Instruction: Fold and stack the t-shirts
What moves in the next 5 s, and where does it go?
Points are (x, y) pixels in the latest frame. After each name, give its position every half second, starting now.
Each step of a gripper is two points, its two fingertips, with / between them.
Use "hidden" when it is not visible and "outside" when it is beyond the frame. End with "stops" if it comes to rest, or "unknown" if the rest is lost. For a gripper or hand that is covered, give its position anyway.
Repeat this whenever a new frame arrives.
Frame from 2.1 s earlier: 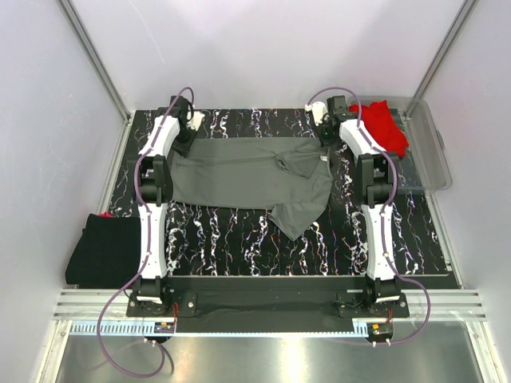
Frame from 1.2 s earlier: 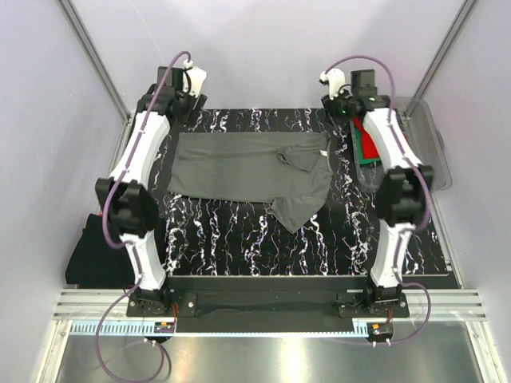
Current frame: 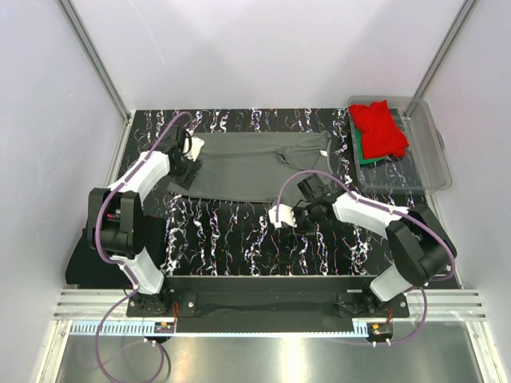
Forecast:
grey t-shirt: (257, 171) (257, 171) (255, 169) (255, 169) (255, 169) (255, 168) (252, 164) (251, 160) (250, 158) stops
robot's left gripper: (172, 180)/(187, 187) (162, 178)/(178, 186) (153, 183)/(167, 192) (164, 186)/(172, 189) (170, 192)/(177, 194) (174, 195)/(174, 195) (169, 173)/(169, 173) (171, 164)/(171, 164) (175, 159)/(175, 159) (171, 153)/(180, 155) (168, 143)/(177, 146)
robot's right gripper: (295, 235)/(293, 228) (291, 232)/(291, 232) (293, 206)/(293, 206) (295, 210)/(295, 210) (296, 210)/(296, 210) (298, 207)/(298, 207) (306, 177)/(306, 177) (310, 154)/(310, 154) (306, 136)/(306, 136) (301, 130)/(301, 128) (318, 132)/(322, 127)

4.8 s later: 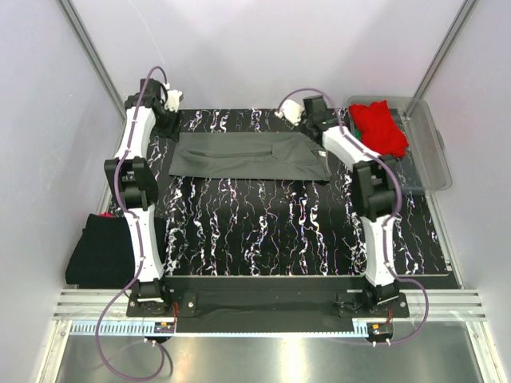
robot's left gripper: (166, 137)/(178, 140) (178, 162)/(183, 164) (179, 166)/(184, 167) (178, 166)/(183, 168) (177, 166)/(182, 168) (177, 166)/(182, 168) (177, 166)/(182, 168) (178, 166)/(184, 168) (176, 160)/(182, 161) (178, 176)/(183, 177) (184, 193)/(188, 196)
robot's right gripper: (312, 130)/(315, 125) (313, 154)/(316, 151) (315, 167)/(319, 164) (320, 167)/(324, 163) (321, 175)/(325, 171) (321, 179)/(322, 178) (326, 176)/(326, 176) (328, 165)/(332, 162) (316, 142)/(320, 139) (302, 154)/(305, 151) (301, 144)/(304, 142)

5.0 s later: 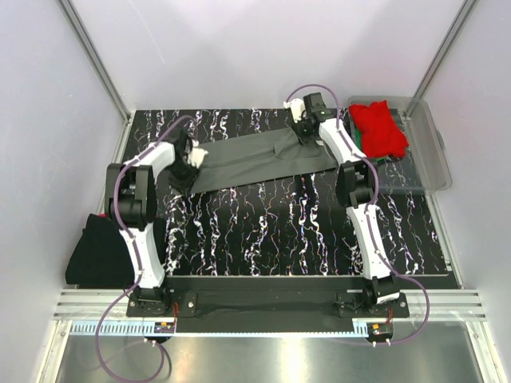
grey t-shirt: (258, 160) (259, 162) (259, 162) (258, 166) (259, 177) (259, 188) (263, 191) (266, 191) (268, 190) (271, 189) (272, 189)
robot's left gripper: (184, 194)/(188, 196) (186, 188)/(196, 196) (183, 196)/(190, 205) (191, 211)/(191, 211) (219, 236)/(219, 236) (236, 256)/(236, 256) (267, 262)/(267, 262) (277, 255)/(277, 255) (280, 256)/(280, 256) (291, 250)/(292, 252) (291, 216)/(299, 233)
robot's right gripper: (301, 144)/(304, 142) (299, 139)/(303, 136) (302, 117)/(306, 114) (302, 138)/(306, 135) (296, 144)/(300, 141) (284, 156)/(287, 154) (277, 149)/(280, 147) (286, 142)/(289, 140) (293, 152)/(296, 150) (290, 151)/(294, 149) (295, 148)/(300, 146)

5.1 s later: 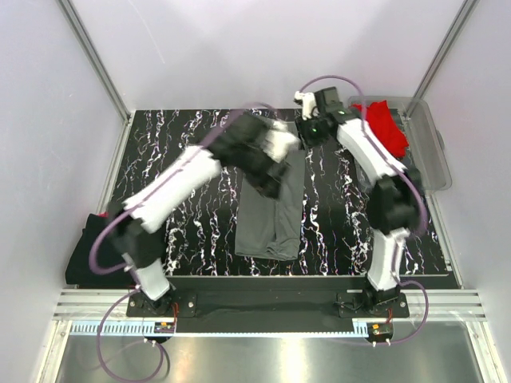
grey t-shirt: (272, 189) (272, 189) (272, 189) (272, 189) (272, 189) (273, 185) (274, 172) (275, 164) (275, 161) stops
robot's left gripper: (267, 185)/(280, 199) (218, 238)/(237, 236) (222, 248)/(239, 239) (230, 249)/(244, 240) (235, 251)/(242, 246) (238, 245)/(238, 245) (240, 208)/(240, 208) (247, 173)/(247, 173) (248, 162)/(248, 162) (236, 162)/(250, 160) (234, 205)/(247, 197)
robot's right gripper: (299, 149)/(305, 146) (306, 243)/(315, 247) (293, 248)/(303, 253) (286, 248)/(296, 255) (284, 251)/(288, 254) (287, 249)/(287, 249) (296, 213)/(296, 213) (295, 185)/(295, 185) (294, 172)/(294, 172) (295, 166)/(302, 171) (301, 200)/(309, 206)

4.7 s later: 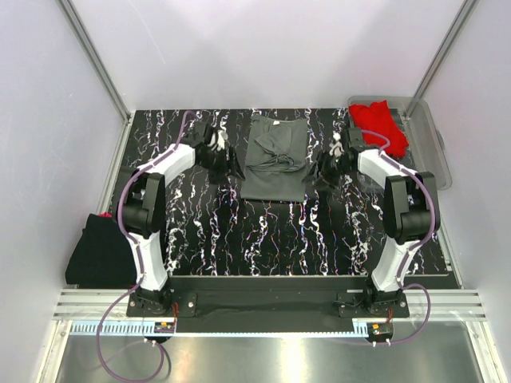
grey t-shirt: (275, 160) (275, 160) (275, 160) (278, 160) (284, 170) (286, 173) (287, 177) (290, 169) (292, 164) (291, 165) (294, 169)
robot's left gripper: (231, 185)/(245, 180) (237, 201)/(249, 193) (243, 197)/(247, 195) (245, 192)/(245, 192) (249, 178)/(249, 178) (252, 180)/(252, 180) (256, 181)/(256, 181) (251, 140)/(262, 138) (247, 161)/(261, 156) (268, 159)/(276, 153) (274, 170)/(274, 170)
robot's right gripper: (303, 183)/(310, 188) (300, 197)/(307, 203) (297, 198)/(300, 201) (299, 197)/(299, 197) (304, 197)/(304, 197) (313, 198)/(313, 198) (323, 199)/(323, 199) (318, 144)/(324, 150) (313, 148)/(319, 154) (297, 161)/(304, 166) (297, 159)/(304, 164)

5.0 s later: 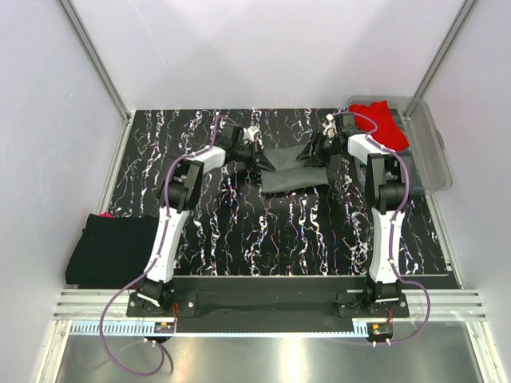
grey t-shirt: (294, 169) (234, 202) (201, 217) (175, 228) (159, 234) (148, 235) (140, 236) (139, 239) (137, 240) (132, 240) (132, 241)
robot's left gripper: (274, 170)/(274, 170) (224, 202)/(224, 202) (193, 217)/(193, 217) (172, 217)/(172, 217) (154, 224)/(154, 224) (134, 228)/(134, 228) (115, 229)/(115, 229) (113, 235)/(113, 235) (104, 237)/(104, 237) (100, 237)/(100, 237) (78, 232)/(109, 234)
robot's right gripper: (297, 159)/(304, 164) (315, 134)/(322, 138) (317, 153)/(324, 157) (318, 154)/(325, 157) (317, 158)/(325, 161) (317, 158)/(325, 161) (316, 159)/(324, 163) (316, 159)/(323, 163) (316, 162)/(323, 166) stops

